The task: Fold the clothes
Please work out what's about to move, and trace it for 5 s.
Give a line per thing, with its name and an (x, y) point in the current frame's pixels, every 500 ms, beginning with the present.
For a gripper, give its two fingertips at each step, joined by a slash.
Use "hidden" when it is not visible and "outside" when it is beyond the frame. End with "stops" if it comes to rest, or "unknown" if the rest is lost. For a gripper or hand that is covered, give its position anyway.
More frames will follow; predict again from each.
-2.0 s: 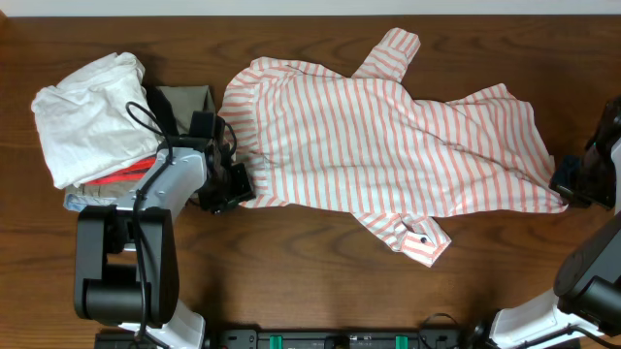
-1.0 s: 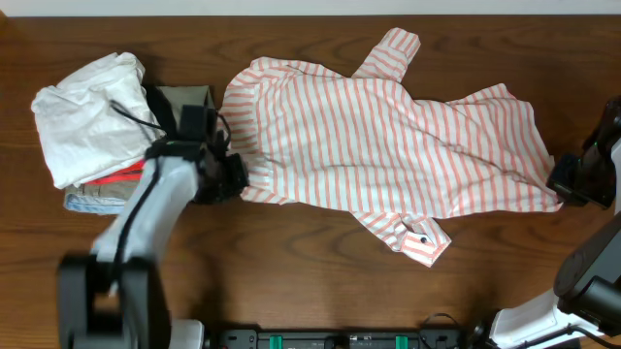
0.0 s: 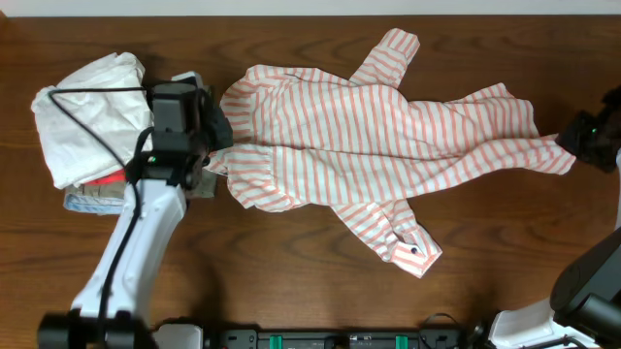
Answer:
robot's left gripper: (216, 117)/(217, 117) (223, 174)/(239, 169) (227, 184)/(247, 178) (249, 167)/(250, 166) (223, 140)/(224, 139) (224, 118)/(225, 118) (236, 146)/(254, 142) (248, 150)/(266, 146) (272, 141)/(272, 141) (243, 117)/(244, 117) (219, 101)/(220, 101)
robot's right gripper: (571, 140)/(571, 140) (564, 145)/(564, 145) (561, 152)/(561, 152) (560, 153)/(560, 153) (562, 148)/(562, 148) (571, 119)/(571, 119) (563, 123)/(563, 123) (559, 127)/(559, 127) (558, 129)/(558, 129) (557, 131)/(557, 131) (559, 118)/(559, 118)

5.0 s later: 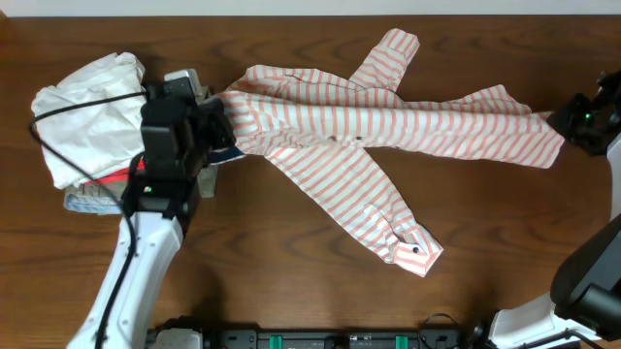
red and white striped shirt: (380, 134) (377, 135) (376, 136) (376, 136) (376, 136) (376, 136) (378, 144) (380, 154) (382, 164) stops
robot's left gripper: (219, 101)/(220, 101) (226, 110)/(227, 110) (210, 116)/(234, 110) (212, 88)/(231, 84) (250, 120)/(267, 118) (253, 137)/(269, 135) (256, 156)/(272, 154) (252, 159)/(273, 157) (243, 138)/(267, 139) stops
robot's right gripper: (559, 118)/(559, 118) (533, 114)/(533, 114) (529, 132)/(532, 134) (539, 105)/(543, 108) (491, 109)/(495, 111) (492, 137)/(495, 138) (530, 172)/(530, 172) (544, 183)/(544, 183) (495, 168)/(510, 172) (416, 230)/(447, 230) (402, 274)/(436, 276)

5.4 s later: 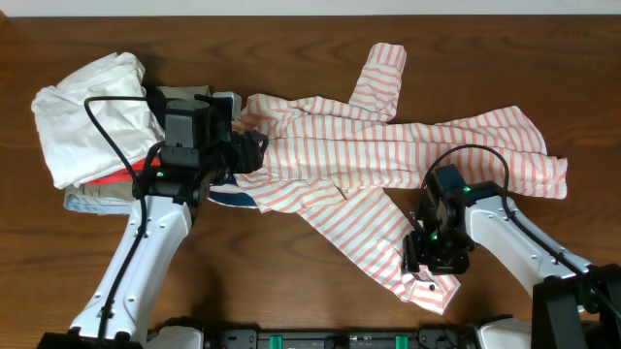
red and white striped shirt: (382, 164) (382, 164) (382, 164) (382, 164) (382, 157) (382, 150) (385, 144) (384, 146) stops
robot's left gripper: (243, 139)/(267, 139) (243, 139)/(267, 139) (243, 139)/(267, 139) (243, 139)/(267, 139) (243, 138)/(267, 138) (243, 138)/(267, 138) (243, 138)/(267, 138) (243, 138)/(267, 138) (243, 138)/(267, 138) (243, 138)/(267, 138) (285, 153)/(301, 156)
robot's right gripper: (404, 271)/(431, 273) (416, 268)/(448, 271) (415, 272)/(444, 276) (430, 280)/(430, 280) (445, 181)/(445, 181) (462, 112)/(462, 112) (509, 73)/(509, 73) (505, 68)/(505, 68) (525, 113)/(530, 114) (511, 126)/(525, 129) (500, 143)/(500, 143)

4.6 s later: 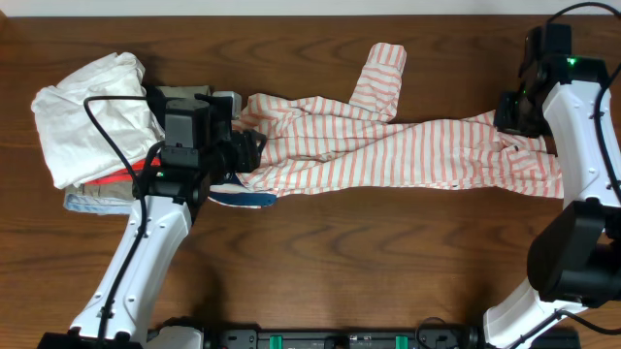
red and white striped shirt: (382, 149) (382, 149) (382, 149) (382, 151) (381, 151) (380, 151) (377, 151) (377, 151) (377, 152) (385, 154) (394, 155)
robot's left gripper: (246, 138)/(265, 138) (285, 159)/(300, 161) (279, 168)/(298, 170) (275, 184)/(295, 184) (279, 167)/(299, 168) (258, 141)/(280, 141) (229, 122)/(252, 121) stops
robot's right gripper: (513, 128)/(517, 129) (500, 147)/(500, 147) (500, 167)/(506, 169) (493, 174)/(507, 178) (499, 136)/(513, 140) (441, 67)/(484, 67) (391, 67)/(426, 66) (372, 80)/(397, 79) (405, 87)/(405, 87) (463, 55)/(463, 55) (512, 81)/(512, 81)

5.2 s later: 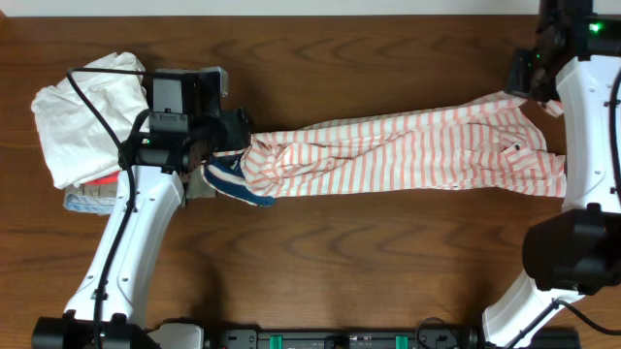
robot's left gripper: (229, 122)/(253, 121) (229, 122)/(253, 121) (229, 122)/(253, 121) (229, 122)/(253, 120) (264, 97)/(287, 100) (292, 137)/(313, 140) (279, 155)/(303, 158) (270, 155)/(297, 158) (235, 136)/(265, 136) (212, 144)/(244, 141) (229, 164)/(253, 161)
robot's right gripper: (530, 91)/(530, 91) (531, 117)/(531, 117) (529, 150)/(531, 150) (537, 157)/(550, 159) (495, 152)/(504, 154) (488, 139)/(498, 142) (478, 151)/(491, 154) (481, 156)/(501, 160) (493, 155)/(519, 161) stops

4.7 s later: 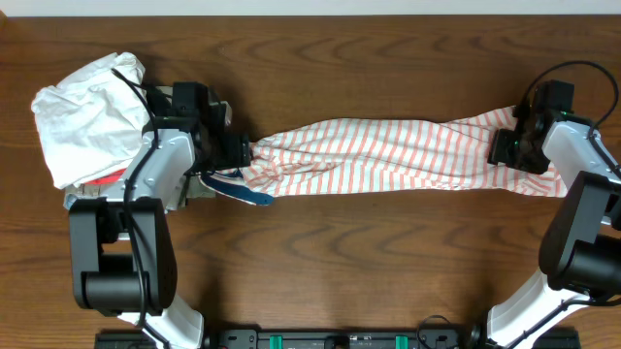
red and white striped shirt: (393, 158) (393, 158) (393, 158) (392, 157) (392, 157) (393, 158) (390, 157) (375, 153) (359, 154) (361, 149) (400, 154)
robot's left gripper: (222, 159)/(253, 156) (240, 161)/(243, 161) (212, 146)/(241, 145) (194, 164)/(229, 162) (211, 163)/(244, 162) (228, 164)/(230, 164) (225, 162)/(226, 162) (195, 141)/(196, 141) (192, 141)/(193, 141) (231, 110)/(232, 110) (318, 128)/(319, 128)
robot's right gripper: (492, 156)/(519, 162) (492, 156)/(520, 162) (492, 157)/(520, 163) (492, 157)/(520, 164) (492, 157)/(520, 164) (492, 158)/(520, 164) (491, 159)/(519, 166) (483, 158)/(512, 166) (429, 103)/(454, 103) (417, 108)/(445, 107) (464, 120)/(495, 125)

